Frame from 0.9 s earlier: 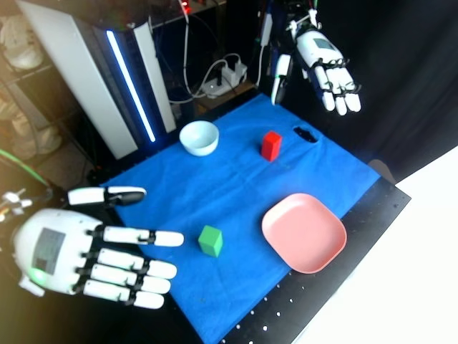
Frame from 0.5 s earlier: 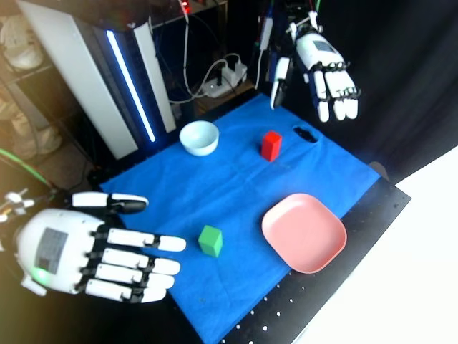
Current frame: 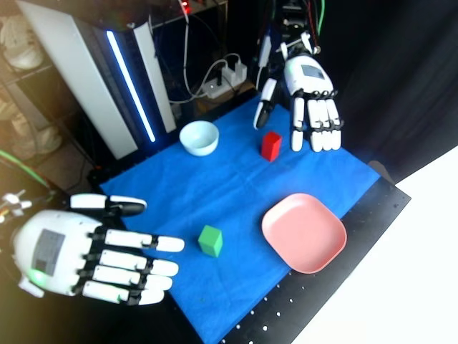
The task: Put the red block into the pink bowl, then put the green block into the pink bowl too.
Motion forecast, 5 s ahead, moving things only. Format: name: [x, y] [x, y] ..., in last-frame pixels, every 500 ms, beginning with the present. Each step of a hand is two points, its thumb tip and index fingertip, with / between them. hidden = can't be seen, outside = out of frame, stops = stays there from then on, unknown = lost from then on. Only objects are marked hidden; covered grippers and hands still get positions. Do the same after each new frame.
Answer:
red block: [271, 145] [274, 146] [290, 146] [303, 171] [307, 192] [301, 218] stops
green block: [210, 241] [210, 241] [210, 241] [210, 241] [210, 241] [210, 241] [210, 241] [210, 241] hidden [210, 241] [255, 234]
left robot hand: [145, 206]/[182, 244] [145, 209]/[182, 250] [145, 210]/[182, 250] [148, 213]/[185, 253] [152, 210]/[189, 250] [152, 213]/[190, 252] [155, 208]/[192, 249] [177, 199]/[227, 233] [203, 211]/[242, 237] [205, 221]/[219, 236] [249, 213]/[266, 224]
right robot hand: [257, 128]/[296, 150] [264, 136]/[278, 150] [277, 137]/[293, 152] [290, 162]/[309, 180] [297, 181]/[317, 203] [283, 177]/[340, 217] [272, 136]/[329, 160] [268, 110]/[321, 120] [268, 107]/[323, 112] [270, 109]/[323, 114] [268, 109]/[320, 117]

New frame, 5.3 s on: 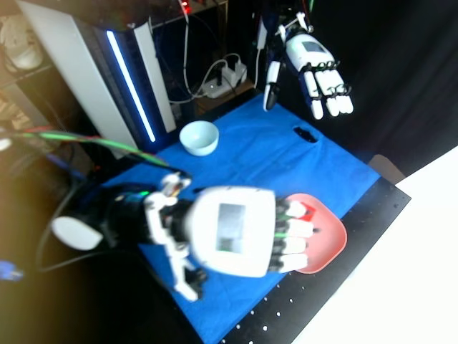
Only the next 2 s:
green block: [282, 230] hidden [305, 240] stops
left robot hand: [276, 209]/[295, 217] [289, 214]/[312, 223] [281, 190]/[348, 213] [235, 166]/[311, 186] [182, 174]/[240, 211]
right robot hand: [266, 110]/[318, 118] [265, 110]/[318, 119] [266, 111]/[320, 118] [272, 104]/[330, 106] [270, 100]/[327, 99]

